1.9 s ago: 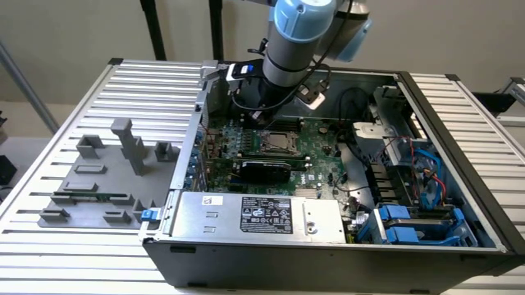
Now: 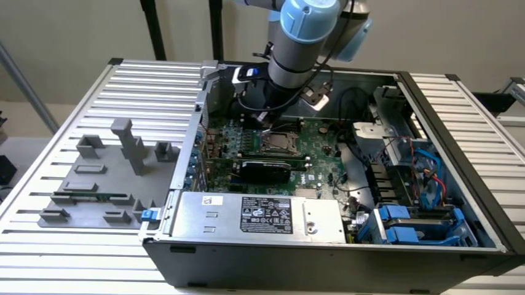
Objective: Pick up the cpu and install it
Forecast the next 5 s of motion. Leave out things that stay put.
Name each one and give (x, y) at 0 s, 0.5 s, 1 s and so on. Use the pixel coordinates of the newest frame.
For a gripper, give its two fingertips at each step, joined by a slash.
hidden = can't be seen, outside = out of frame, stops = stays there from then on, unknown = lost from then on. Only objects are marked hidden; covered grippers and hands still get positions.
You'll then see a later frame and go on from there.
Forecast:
gripper: (269, 126)/(270, 126) (272, 127)/(272, 126) (275, 127)/(275, 127) (278, 128)/(278, 127) (279, 128)/(279, 128) (280, 129)/(280, 129) (283, 129)/(283, 129) stops

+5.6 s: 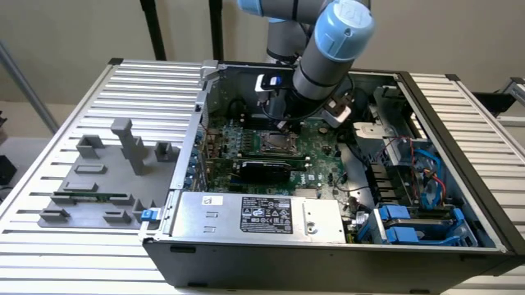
metal CPU socket lever: (291, 142) (291, 142) (291, 142) (291, 142) (291, 142) (291, 142) (291, 142) (291, 142) (286, 143) (281, 145) (279, 146)

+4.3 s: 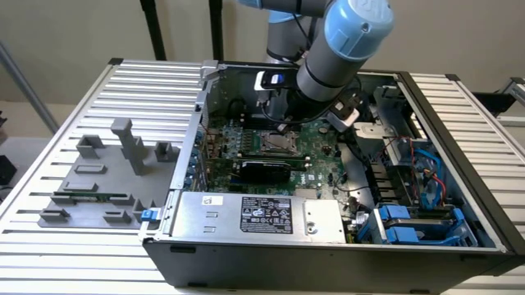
gripper: (285, 131)/(285, 131) (285, 131)/(285, 131) (281, 133)/(281, 132) (275, 135)/(275, 135) (269, 137)/(270, 137) (266, 139)/(266, 138) (262, 140)/(262, 140) (261, 142)/(261, 142) (260, 144)/(260, 144) stops

